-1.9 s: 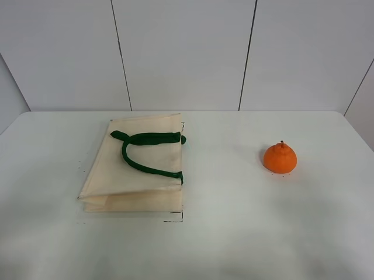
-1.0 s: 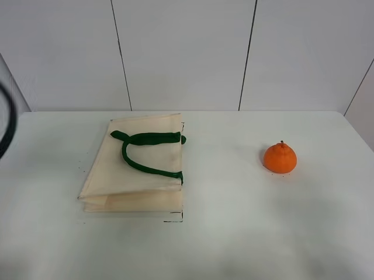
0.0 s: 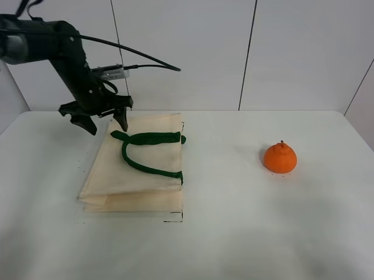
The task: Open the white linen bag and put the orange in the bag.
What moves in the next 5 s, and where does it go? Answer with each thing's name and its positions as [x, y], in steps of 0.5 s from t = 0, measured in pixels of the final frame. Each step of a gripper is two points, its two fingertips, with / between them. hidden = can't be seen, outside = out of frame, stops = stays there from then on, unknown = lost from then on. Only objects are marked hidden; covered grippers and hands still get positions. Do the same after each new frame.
white linen bag with green handles: [138, 165] [138, 165] [138, 165] [138, 165] [138, 161] [136, 153] [136, 149] stops
orange: [280, 158] [280, 158] [280, 158] [280, 158] [280, 158] [280, 158] [280, 158] [280, 157] [279, 154] [271, 136] [226, 78]
left gripper: [94, 135]/[125, 131] [108, 150]/[137, 147] [119, 162]/[141, 159] [126, 152]/[129, 151] [122, 105]/[125, 104] [113, 64]/[116, 63] [109, 39]/[112, 38] stops
right gripper: outside outside outside outside outside outside outside [276, 138]/[308, 135] [275, 144]/[296, 140] [268, 134]/[280, 129] [223, 75]/[236, 73]

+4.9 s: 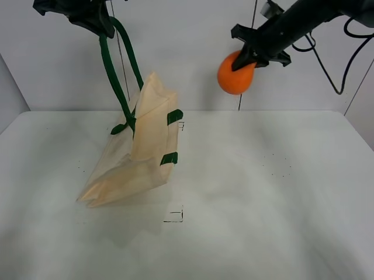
orange: [236, 73] [175, 101] [152, 117] [147, 131] [139, 144] [131, 155] [130, 156] [130, 156] [130, 156] [130, 156] [131, 159]
left gripper: [110, 38]/[113, 37] [109, 38]/[113, 37] [109, 38]/[113, 36] [109, 37]/[113, 36] [109, 38]/[113, 36] [110, 38]/[113, 37] [110, 38]/[113, 37] [110, 38]/[113, 37] [110, 38]/[113, 37] [110, 38]/[113, 37] [112, 50]/[115, 49]
right gripper: [233, 71]/[246, 68] [173, 98]/[186, 96] [150, 116]/[162, 114] [137, 122]/[160, 126] [164, 123]/[194, 125] [215, 123]/[248, 119] [266, 117]/[302, 116] [289, 117]/[331, 116] outside outside outside

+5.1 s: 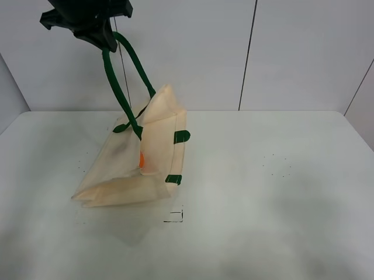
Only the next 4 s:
left gripper: [112, 52]/[116, 51] [139, 113]/[147, 112] [115, 112]/[136, 113] [85, 111]/[114, 112] [46, 111]/[78, 110] outside outside outside outside

